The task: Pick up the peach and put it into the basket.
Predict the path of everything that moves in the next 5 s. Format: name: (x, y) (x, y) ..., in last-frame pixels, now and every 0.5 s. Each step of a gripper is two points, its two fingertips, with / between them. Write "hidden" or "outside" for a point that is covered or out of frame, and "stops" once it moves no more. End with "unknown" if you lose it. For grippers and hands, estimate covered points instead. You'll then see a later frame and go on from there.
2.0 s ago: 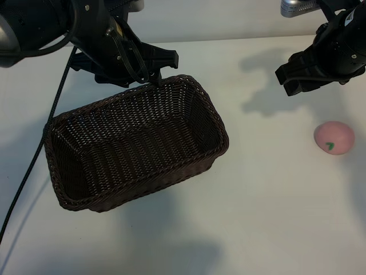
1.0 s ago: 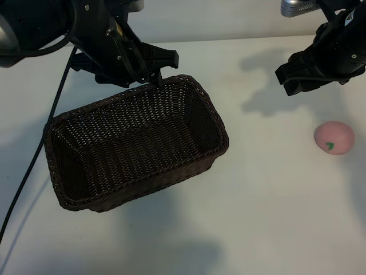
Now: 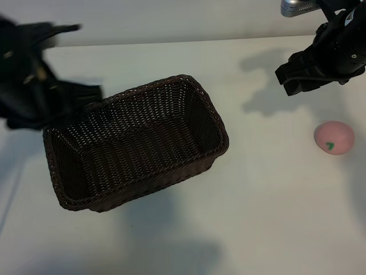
dark brown wicker basket: (136, 143) (136, 143) (138, 143) (139, 142) (142, 141) (150, 138) (172, 131) (170, 104) (167, 87) (193, 90) (197, 103)
robot's left gripper: (43, 126)/(77, 121) (30, 160)/(61, 148) (46, 170)/(74, 158) (64, 176)/(90, 165) (72, 178)/(87, 171) (80, 170)/(91, 165) (109, 159)/(115, 155) (102, 131)/(108, 128) (100, 96)/(107, 94) (130, 94)/(136, 92) (136, 107)/(143, 106)

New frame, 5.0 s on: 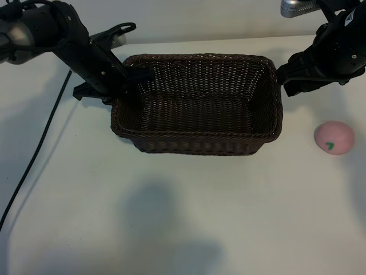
robot's left gripper: (137, 108)/(143, 106) (138, 108)/(145, 107) (126, 104)/(153, 97) (99, 77)/(130, 72) (6, 39)/(44, 38) outside outside outside outside outside outside
robot's right gripper: (280, 96)/(306, 87) (280, 97)/(306, 88) (280, 97)/(306, 88) (280, 97)/(306, 88) (281, 99)/(307, 90) (282, 100)/(307, 91) (282, 102)/(308, 92) (283, 102)/(308, 93) (282, 102)/(308, 93) (287, 99)/(312, 89) (305, 101)/(331, 94)

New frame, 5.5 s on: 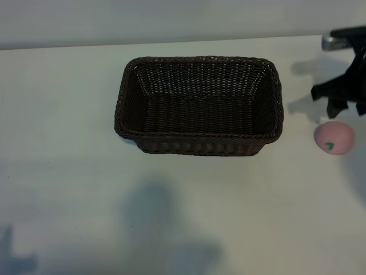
pink peach: (335, 137) (335, 137) (338, 137) (354, 79) (286, 83) (227, 91) (219, 102) (216, 117) (216, 113) stops
robot's right gripper: (322, 118)/(348, 115) (318, 132)/(343, 129) (333, 136)/(335, 136) (347, 70)/(349, 70) (276, 67)/(279, 67) (210, 92)/(212, 91) (203, 106)/(207, 105) (186, 99)/(215, 87) (251, 51)/(279, 41) (338, 29)/outside outside

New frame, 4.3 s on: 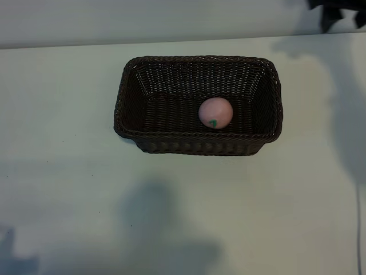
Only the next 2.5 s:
robot's right gripper: (317, 31)/(347, 27) outside outside outside outside outside

